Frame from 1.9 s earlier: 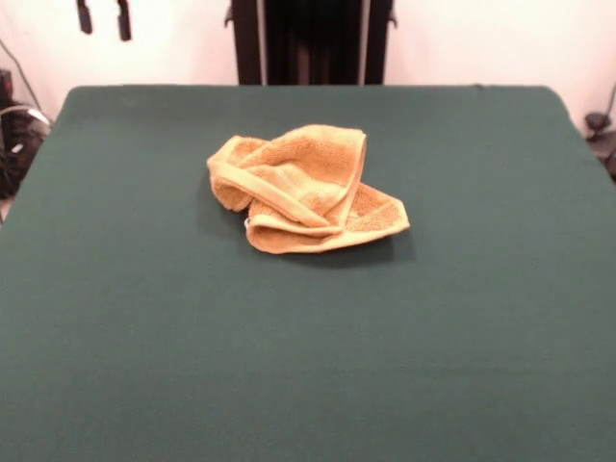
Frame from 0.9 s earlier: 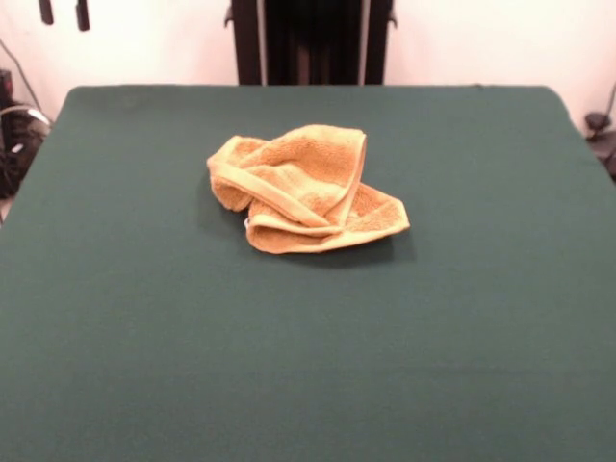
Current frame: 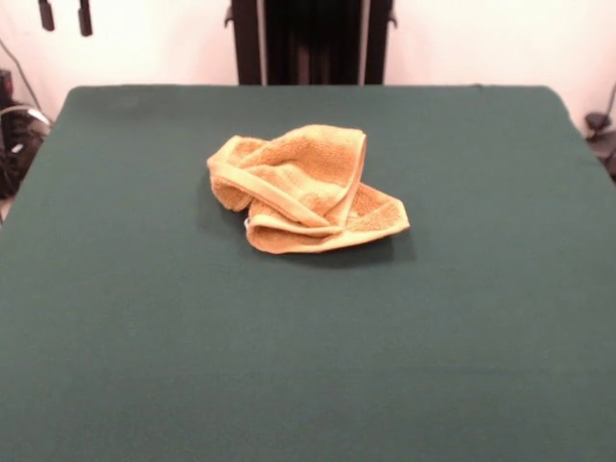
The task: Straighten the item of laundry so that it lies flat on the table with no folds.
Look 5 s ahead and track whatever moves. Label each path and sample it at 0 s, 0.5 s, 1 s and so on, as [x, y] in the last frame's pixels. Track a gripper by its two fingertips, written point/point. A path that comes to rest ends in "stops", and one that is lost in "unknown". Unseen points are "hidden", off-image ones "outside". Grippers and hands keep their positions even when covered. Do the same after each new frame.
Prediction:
gripper: [90, 33]/[62, 28] [107, 40]/[77, 36] [127, 47]/[96, 44] [131, 48]/[100, 45] [133, 47]/[102, 44] [135, 45]/[105, 42] [144, 46]/[113, 42] [152, 46]/[121, 43] [168, 53]/[137, 51] [186, 59]/[155, 58] [191, 60]/[160, 59]

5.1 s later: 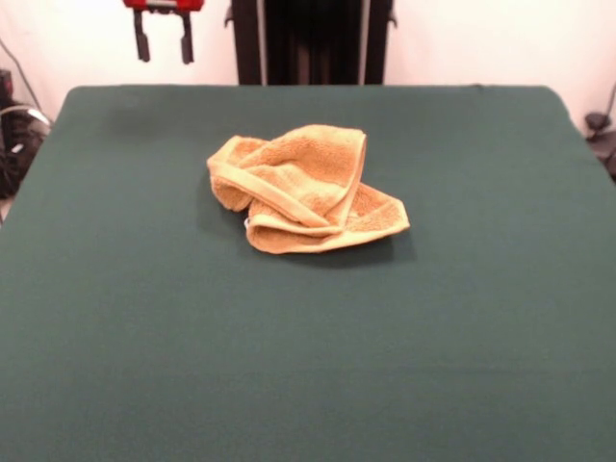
gripper: [190, 60]/[159, 58] [194, 61]/[163, 60] [205, 64]/[173, 62] [208, 64]/[176, 63] [218, 67]/[186, 66] [222, 67]/[190, 66] [226, 66]/[194, 64] [237, 66]/[205, 64] [255, 69]/[223, 68] stops

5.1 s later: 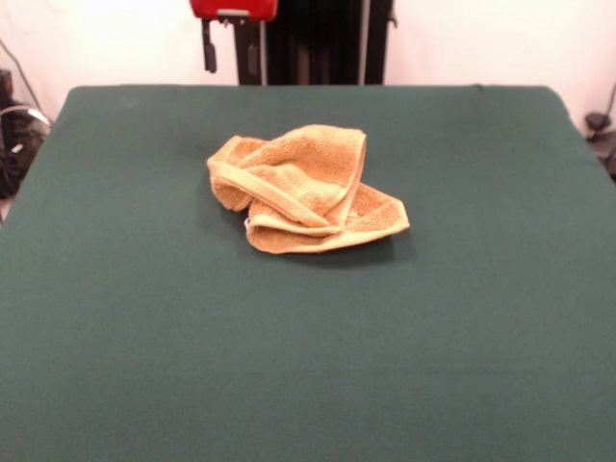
gripper: [256, 70]/[224, 69] [267, 75]/[236, 75] [307, 85]/[277, 87] [321, 88]/[292, 92] [310, 88]/[281, 91] [305, 86]/[275, 89] [304, 86]/[273, 88] [306, 87]/[276, 89] [311, 90]/[280, 92] [314, 93]/[283, 96] [317, 93]/[286, 96]

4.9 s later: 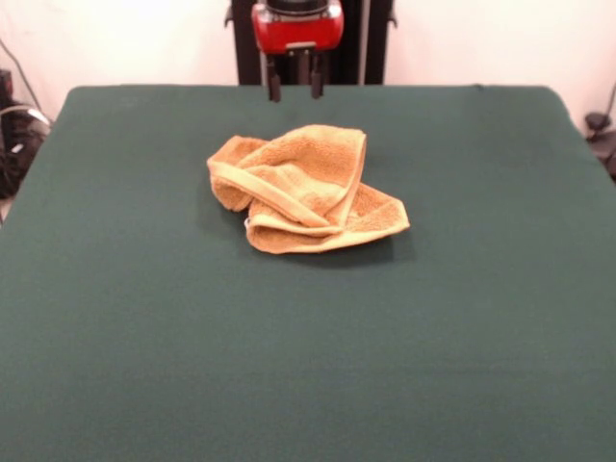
gripper: [317, 94]/[287, 96] [316, 93]/[286, 96] [317, 93]/[287, 96] [318, 93]/[287, 96] [318, 96]/[287, 99] [321, 98]/[290, 102] [320, 100]/[289, 103] [315, 103]/[284, 106] [315, 109]/[284, 112] [320, 110]/[287, 114] [322, 110]/[290, 114]

